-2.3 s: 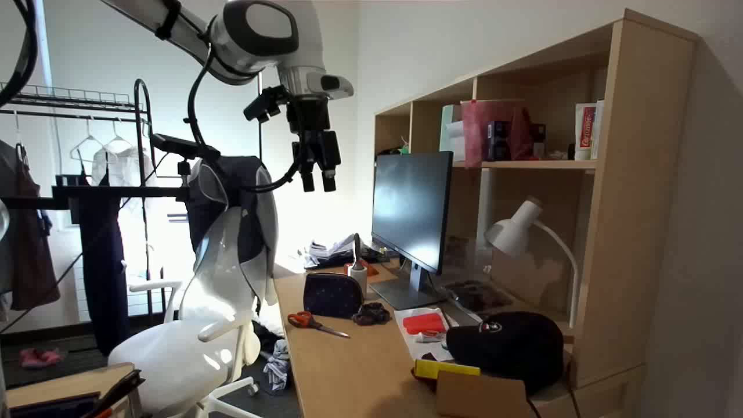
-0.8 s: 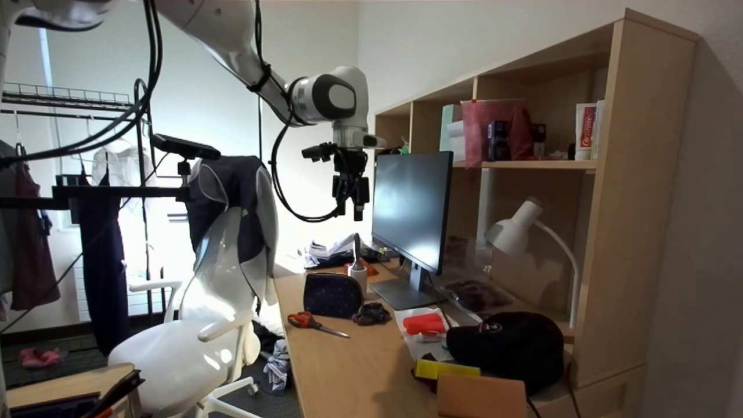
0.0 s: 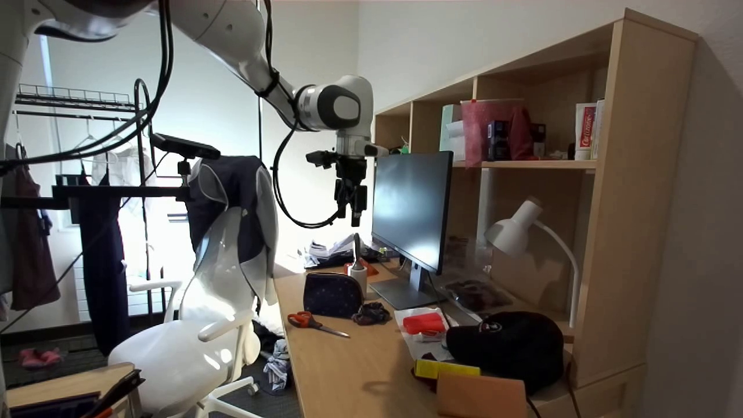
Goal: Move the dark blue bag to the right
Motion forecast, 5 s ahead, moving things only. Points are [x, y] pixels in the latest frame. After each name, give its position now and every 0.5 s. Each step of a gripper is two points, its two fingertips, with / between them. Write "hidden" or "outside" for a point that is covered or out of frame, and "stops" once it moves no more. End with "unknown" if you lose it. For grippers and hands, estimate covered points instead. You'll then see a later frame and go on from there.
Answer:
dark blue patterned bag: [333, 295] [333, 295] [333, 295] [333, 295] [333, 295] [333, 295] [332, 295] [330, 295] [329, 295] [337, 279] [335, 272]
gripper: [355, 227]/[342, 219] [330, 250]/[329, 240] [326, 253]/[327, 243] [323, 267]/[323, 257] [327, 279]/[327, 269] [336, 282]/[339, 270] [329, 287]/[333, 277] [327, 283]/[329, 279] [327, 282]/[327, 280] [336, 265]/[336, 264] [336, 256]/[336, 255]

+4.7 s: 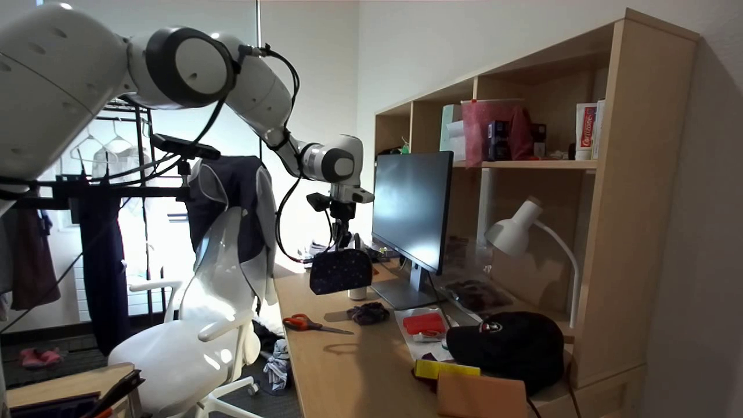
dark blue patterned bag: [341, 272] [329, 275] [300, 300] [305, 301] [313, 305] [332, 328] [344, 363] [351, 374] [357, 385] [360, 395] [361, 401]
gripper: [339, 258]/[338, 257] [328, 259]/[327, 258] [300, 282]/[300, 280] [294, 282]/[294, 281] [314, 286]/[313, 284] [332, 305]/[331, 303] [344, 342]/[343, 340] [354, 366]/[353, 363] [356, 368]/[354, 365] [357, 375]/[356, 372] [366, 386]/[358, 366]

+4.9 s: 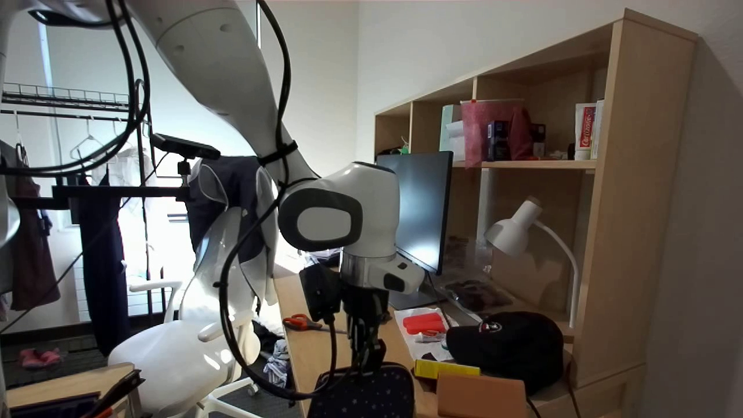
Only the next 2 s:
gripper: [364, 384]/[358, 370] [368, 379]/[359, 347] [346, 335]/[341, 305] [310, 300]/[304, 279] [287, 286]/[283, 269]

